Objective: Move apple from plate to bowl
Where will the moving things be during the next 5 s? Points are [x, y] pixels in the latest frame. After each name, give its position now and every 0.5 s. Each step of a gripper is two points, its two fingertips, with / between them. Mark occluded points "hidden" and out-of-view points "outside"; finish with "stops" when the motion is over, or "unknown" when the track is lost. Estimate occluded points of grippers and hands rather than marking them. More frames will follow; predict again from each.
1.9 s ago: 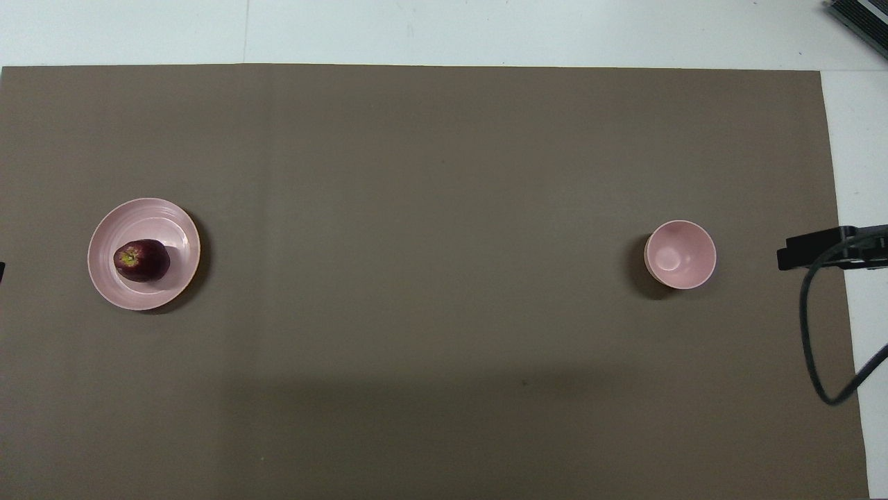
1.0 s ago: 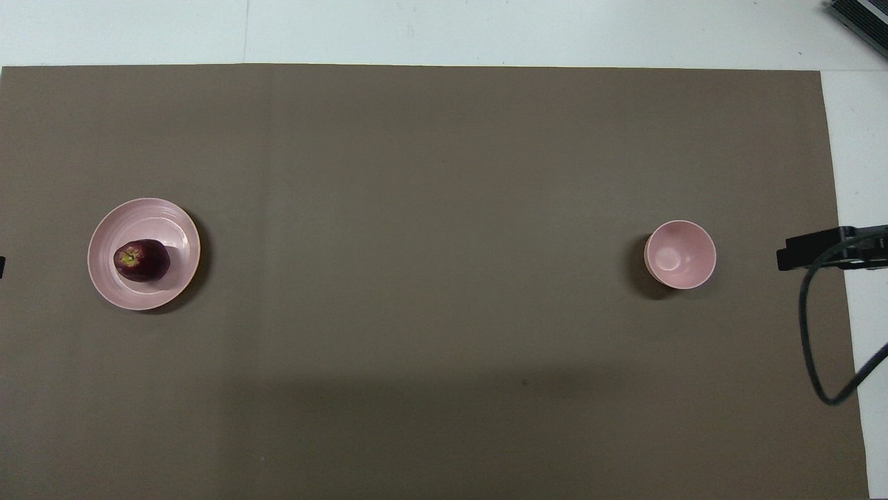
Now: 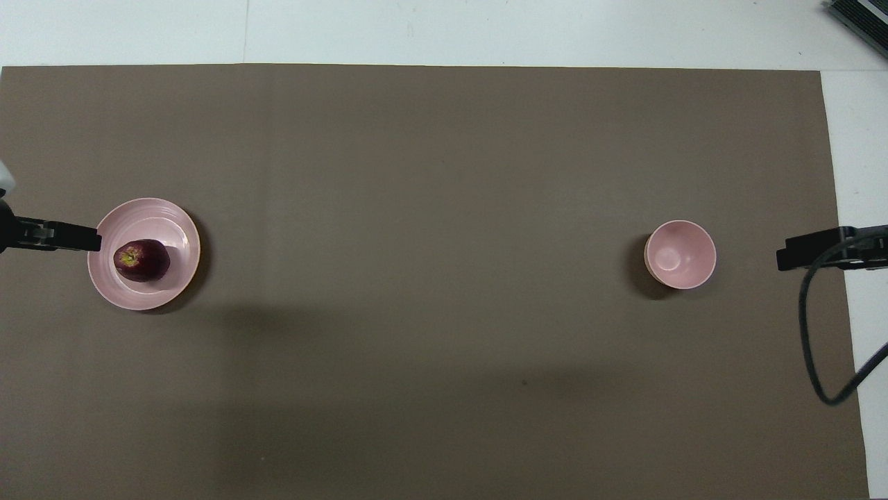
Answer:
dark red apple: [142, 260] [142, 260] [142, 260] [142, 260] [134, 256] [183, 249] [280, 248] [343, 247] [397, 235] [461, 241] [491, 251]
robot's left gripper: [91, 242]/[23, 238] [132, 244]/[73, 240] [158, 256]/[105, 252] [153, 259]/[117, 257] [147, 256]/[111, 253] [192, 246]/[159, 246] [298, 246]/[269, 247] [371, 237]/[347, 245] [442, 230]/[417, 241] [476, 236]/[450, 247] [500, 245]/[472, 254]
robot's right gripper: [865, 260]/[784, 261] [865, 260]/[784, 261] [865, 260]/[784, 261] [865, 260]/[784, 261] [866, 260]/[784, 261] [858, 263]/[778, 264] [737, 266]/[670, 256] [624, 290]/[570, 258] [538, 294]/[505, 241] [518, 281]/[500, 219] [495, 276]/[480, 215]

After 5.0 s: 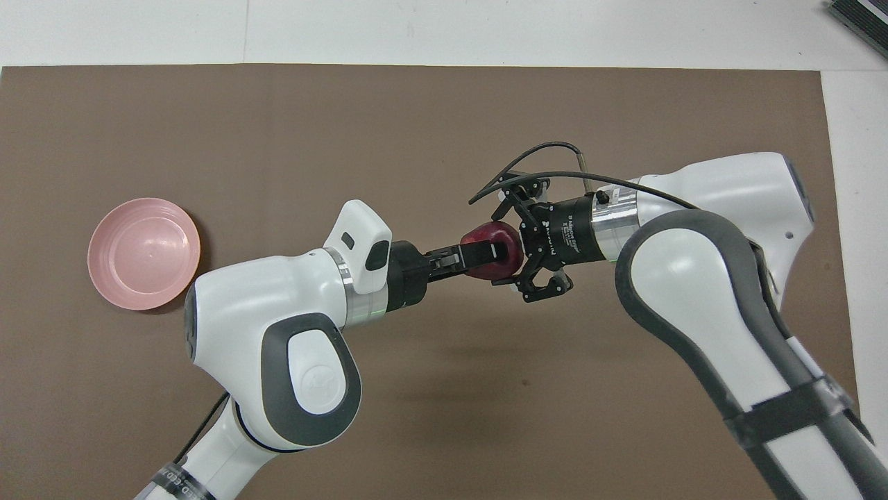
dark red apple: [491, 251] [491, 251] [491, 250] [496, 252] [537, 278] [623, 287] [694, 261] [689, 258] [684, 258] stops
robot's left gripper: [500, 245]/[472, 254] [502, 243]/[473, 252] [509, 243]/[467, 254] [471, 210]/[430, 225] [402, 205]/[355, 208] [318, 180]/[262, 172] [258, 192]/[199, 185] [204, 172]/[136, 166] [100, 197]/[9, 193] [107, 244]/[16, 237] [73, 232]/outside
robot's right gripper: [495, 276]/[480, 215] [483, 275]/[471, 228] [483, 274]/[471, 228] [484, 274]/[472, 229] [540, 293]/[514, 258] [635, 290]/[595, 271] [704, 261]/[667, 249] [697, 255]/[663, 245] [692, 253]/[659, 243] [700, 254]/[654, 241] [720, 243]/[671, 230]

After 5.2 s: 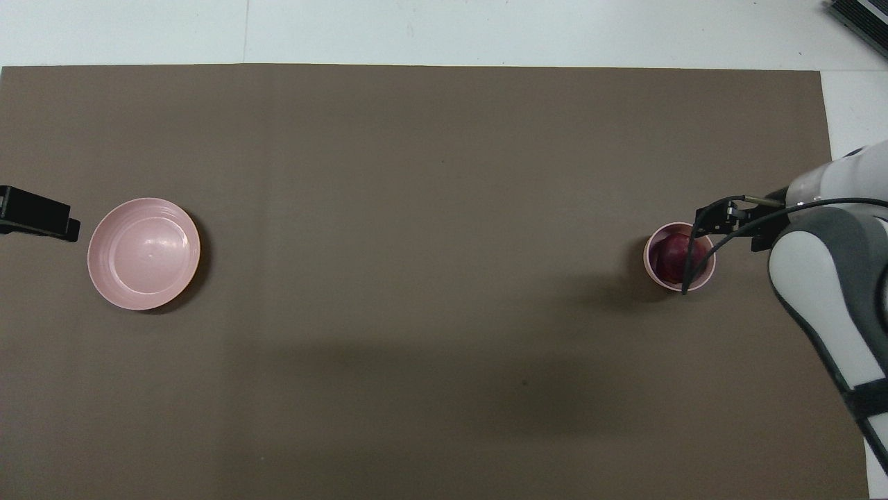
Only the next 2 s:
robot's left gripper: [67, 230]/outside [58, 233]/outside [33, 237]/outside [40, 243]/outside [40, 246]/outside
robot's right gripper: [747, 241]/[693, 229] [837, 253]/[766, 242] [857, 262]/[777, 254] [869, 260]/[788, 251] [872, 260]/[791, 251]

